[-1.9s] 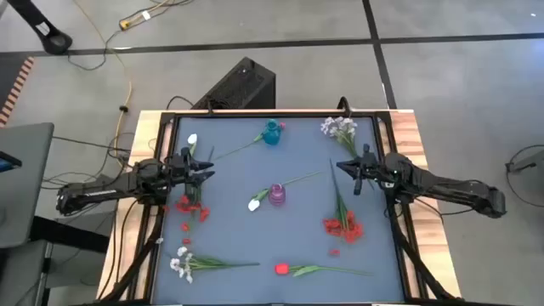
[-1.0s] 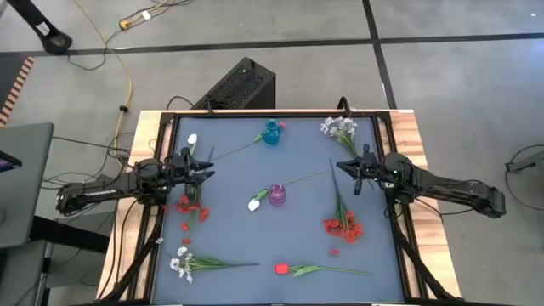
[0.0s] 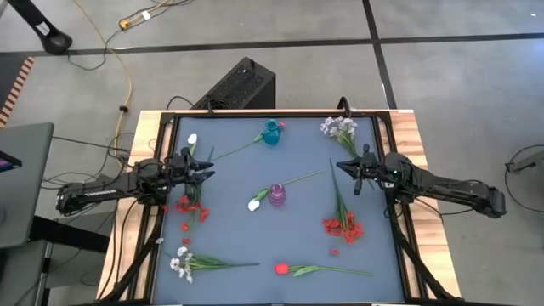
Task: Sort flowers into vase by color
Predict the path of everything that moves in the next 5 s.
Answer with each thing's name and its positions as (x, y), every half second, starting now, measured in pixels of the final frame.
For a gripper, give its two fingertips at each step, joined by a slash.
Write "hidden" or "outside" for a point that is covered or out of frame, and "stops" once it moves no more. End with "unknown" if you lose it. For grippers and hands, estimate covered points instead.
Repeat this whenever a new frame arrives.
red poppy bunch: (192, 201) (192, 201) (192, 201) (192, 201) (192, 201) (192, 201) (192, 201) (192, 201) (192, 201) (209, 202) (223, 195)
robot's left gripper: (214, 166)/(215, 172) (214, 166)/(215, 172) (214, 167)/(215, 173) (214, 168)/(215, 173) (201, 155)/(206, 159) (209, 152)/(211, 159) (201, 160)/(196, 165) (206, 167)/(199, 170) (203, 168)/(198, 170) (202, 171)/(202, 171) (211, 178)/(211, 178)

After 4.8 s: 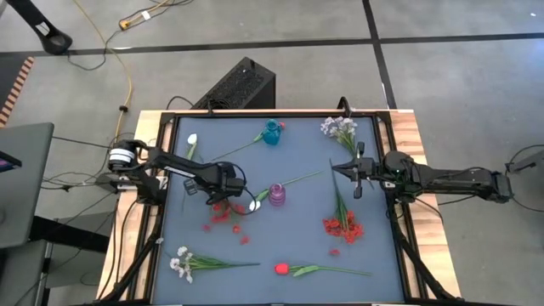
red poppy bunch: (220, 203) (227, 184) (235, 166) (248, 157) (250, 157) (250, 156) (256, 157) (267, 160) (271, 163) stops
robot's left gripper: (208, 174)/(208, 174) (223, 190)/(223, 190) (250, 181)/(250, 181) (268, 177)/(268, 177) (270, 176)/(270, 176) (268, 174)/(268, 174) (270, 177)/(270, 177) (273, 179)/(273, 181) (264, 180)/(264, 188) (241, 177)/(241, 187) (242, 170)/(242, 179)
robot's right gripper: (332, 168)/(332, 167) (332, 168)/(332, 166) (332, 167)/(332, 166) (332, 168)/(332, 166) (332, 168)/(332, 167) (332, 169)/(332, 167) (332, 170)/(332, 169) (331, 180)/(331, 179) stops

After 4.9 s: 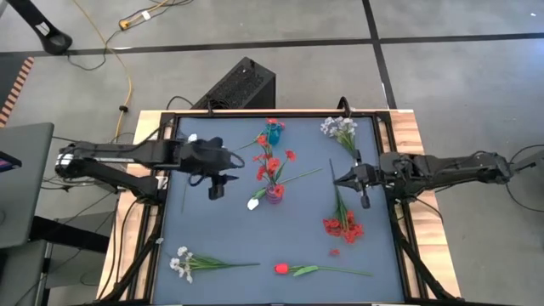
red poppy bunch: (342, 217) (342, 217) (342, 217) (338, 217) (330, 219) (321, 220) (334, 193) (349, 169) (324, 164) (308, 166) (301, 167)
robot's left gripper: (238, 168)/(238, 178) (236, 174)/(236, 183) (235, 177)/(235, 185) stops
robot's right gripper: (334, 184)/(333, 182) (333, 177)/(333, 175) (341, 183)/(337, 179) (345, 186)/(337, 184) (340, 194)/(335, 193) (325, 195)/(325, 195) (320, 189)/(320, 188) (318, 170)/(318, 170) (300, 172)/(300, 171) (289, 175)/(289, 175) (286, 177)/(286, 176)

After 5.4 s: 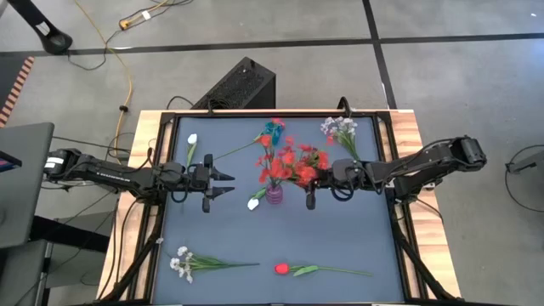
red poppy bunch: (298, 167) (291, 168) (294, 173) (296, 176) stops
red tulip: (311, 269) (311, 269) (311, 269) (311, 269) (311, 269) (311, 269) (311, 269) (311, 269) (309, 268) (305, 268) (274, 252)
robot's left gripper: (235, 179)/(235, 187) (235, 179)/(235, 187) (235, 180)/(235, 187) (235, 179)/(235, 187) (235, 188)/(234, 196) (234, 190)/(233, 198) (234, 190)/(233, 199) (236, 207)/(234, 215) stops
robot's right gripper: (285, 179)/(286, 174) (295, 194)/(297, 181) (324, 211)/(327, 199) (337, 257)/(338, 243) (333, 287)/(333, 272) (323, 290)/(323, 274) (322, 288)/(321, 272) (325, 276)/(325, 261) (324, 271)/(324, 264) (320, 271)/(320, 271) (281, 248)/(281, 248)

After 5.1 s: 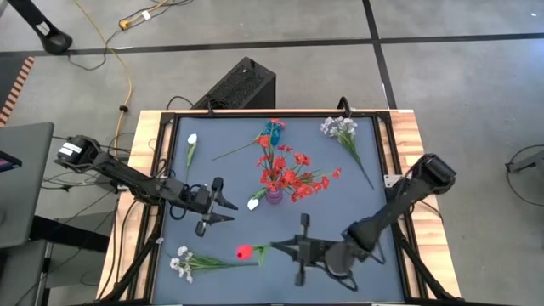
red tulip: (267, 248) (244, 230) (245, 236) (244, 234) (245, 221) (255, 193) (263, 184) (266, 183) stops
robot's left gripper: (238, 211)/(235, 219) (254, 229)/(251, 238) (258, 228)/(255, 238) (257, 231)/(257, 232) (259, 225)/(259, 225) (266, 194)/(266, 194) (266, 183)/(266, 183) stops
robot's right gripper: (271, 243)/(271, 243) (251, 227)/(251, 227) (252, 232)/(252, 232) (252, 232)/(252, 231) (256, 232)/(259, 220) (297, 247)/(301, 229) (315, 240)/(322, 224) (313, 234)/(320, 219) stops

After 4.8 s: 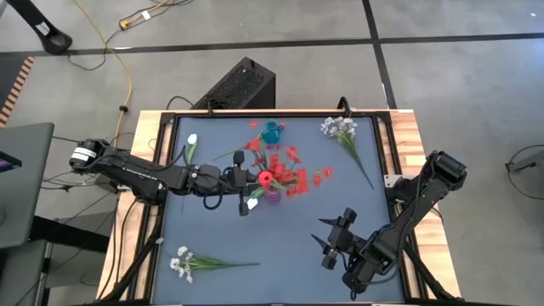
robot's left gripper: (269, 181)/(269, 181) (270, 182)/(270, 182) (275, 187)/(275, 187) (271, 187)/(271, 187) (270, 182)/(271, 189) (259, 188)/(259, 197) (234, 187)/(233, 196) (229, 167)/(230, 176) (225, 144)/(227, 151) (231, 139)/(234, 144) (235, 147)/(237, 152)

